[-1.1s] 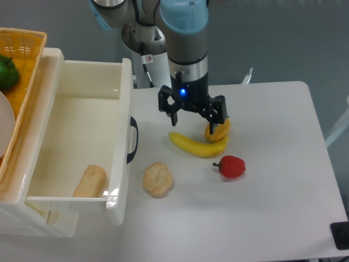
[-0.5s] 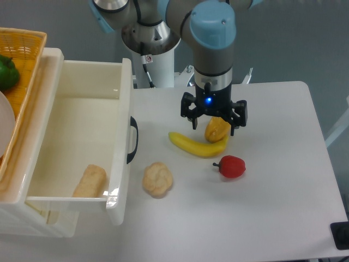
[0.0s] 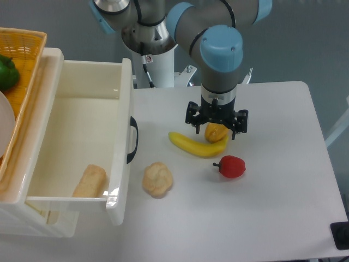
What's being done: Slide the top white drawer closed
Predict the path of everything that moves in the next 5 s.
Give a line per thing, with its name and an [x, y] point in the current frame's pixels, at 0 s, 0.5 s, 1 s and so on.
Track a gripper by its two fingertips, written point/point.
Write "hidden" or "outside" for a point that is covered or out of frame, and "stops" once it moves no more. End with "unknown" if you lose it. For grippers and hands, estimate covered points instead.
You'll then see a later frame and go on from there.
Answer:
white drawer with black handle: [82, 140] [82, 140] [82, 140] [82, 140] [82, 140] [82, 140] [82, 140] [82, 140] [80, 140] [77, 140] [73, 139]
oblong bread loaf: [89, 183] [89, 183] [89, 183] [89, 183] [89, 183] [89, 183] [89, 183] [89, 183] [87, 182] [80, 183] [72, 183]
gripper: [230, 138]/[198, 132] [241, 132]/[209, 129] [225, 143]/[194, 143] [208, 155]/[178, 154] [201, 158]/[171, 157] [186, 164]/[156, 161] [176, 166]/[146, 162] [174, 166]/[144, 162] [172, 166]/[142, 161] [166, 166]/[136, 160] [160, 165]/[129, 160]

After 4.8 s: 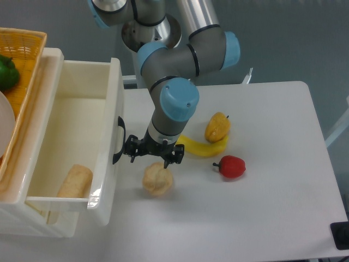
white drawer with black handle: [75, 140] [71, 139] [68, 139] [65, 139] [63, 139] [60, 139] [57, 138] [54, 136] stops
oblong bread loaf: [75, 183] [67, 182] [61, 182] [52, 182] [45, 182] [36, 182] hidden hidden hidden hidden hidden
gripper: [163, 165]/[132, 160] [157, 166]/[126, 159] [153, 165]/[121, 158] [147, 165]/[115, 158] [139, 165]/[106, 158] [134, 165]/[101, 158] [124, 165]/[92, 157] [121, 164]/[88, 156] [119, 163]/[87, 155] [137, 165]/[104, 159] [177, 158]/[144, 155]

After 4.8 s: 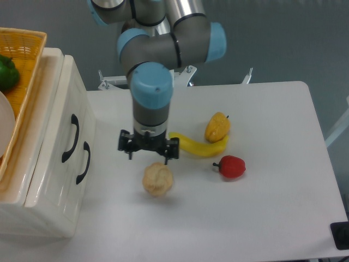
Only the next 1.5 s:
gripper: [163, 162]/[131, 157] [210, 151]/[177, 148] [245, 142]/[213, 134] [273, 122]/[242, 111]

